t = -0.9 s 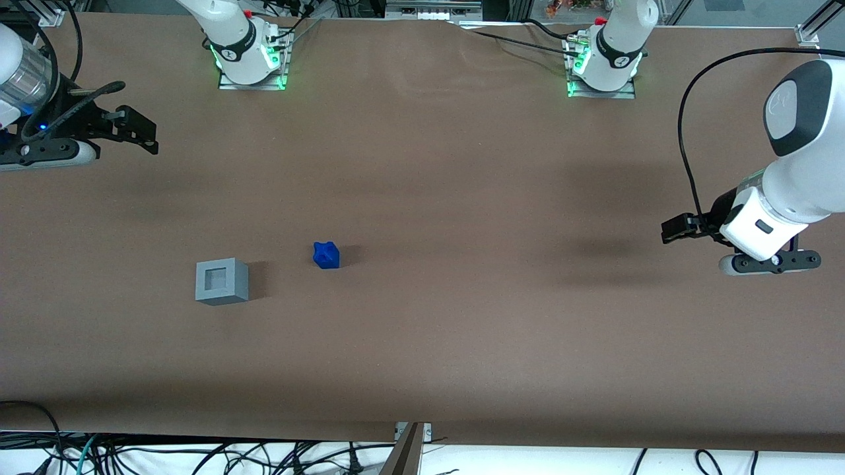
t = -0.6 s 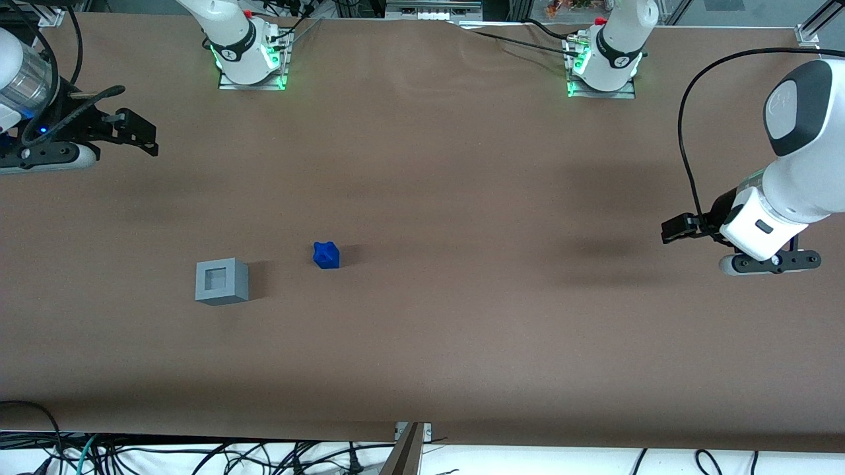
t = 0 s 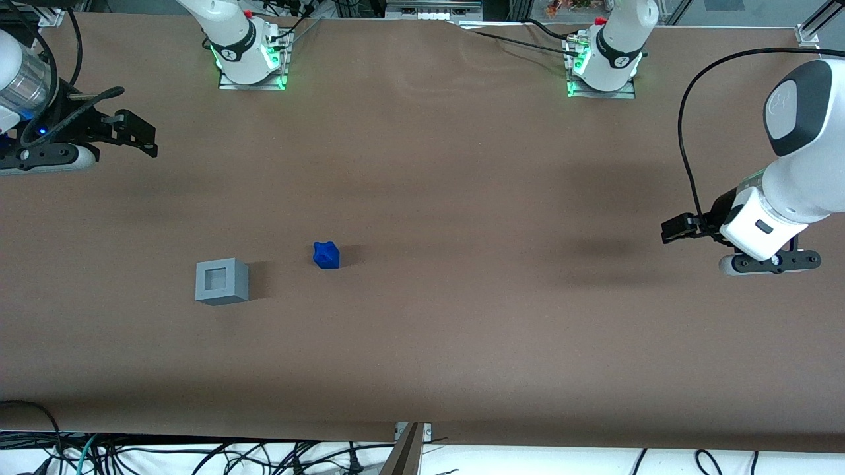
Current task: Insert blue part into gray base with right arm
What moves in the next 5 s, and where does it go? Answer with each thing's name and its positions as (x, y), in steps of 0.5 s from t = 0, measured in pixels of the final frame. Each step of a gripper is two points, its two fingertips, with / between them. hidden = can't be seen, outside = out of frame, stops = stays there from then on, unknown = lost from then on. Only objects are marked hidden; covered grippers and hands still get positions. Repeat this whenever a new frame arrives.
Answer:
blue part: (326, 255) (326, 255) (326, 255) (326, 255) (326, 255) (326, 255) (326, 255) (326, 255) (326, 255) (328, 256) (286, 259)
gripper: (100, 157)/(153, 153) (100, 157)/(153, 153) (100, 157)/(153, 153) (100, 157)/(153, 153) (100, 161)/(152, 156) (107, 175)/(158, 170) (150, 190)/(199, 185) (268, 234)/(309, 235) (306, 257)/(340, 260) (318, 254)/(347, 258) (320, 256)/(338, 257)

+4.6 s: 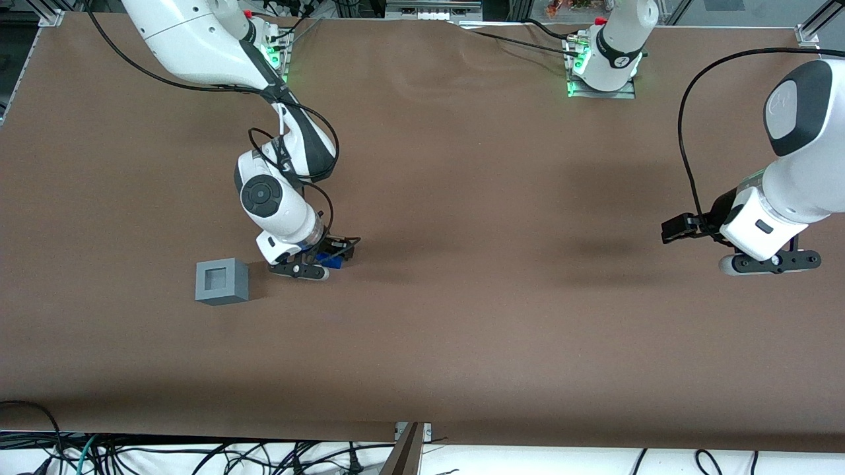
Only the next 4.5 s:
blue part: (329, 256) (280, 259) (231, 263) (196, 265) (204, 270) stops
gripper: (319, 253)/(347, 257) (316, 256)/(335, 257) (227, 262)/(249, 258) (183, 266)/(203, 263) (192, 271)/(212, 268) (197, 278)/(218, 274) (195, 278)/(219, 275) (180, 282)/(219, 275) (131, 227)/(176, 216) (95, 180)/(144, 169)

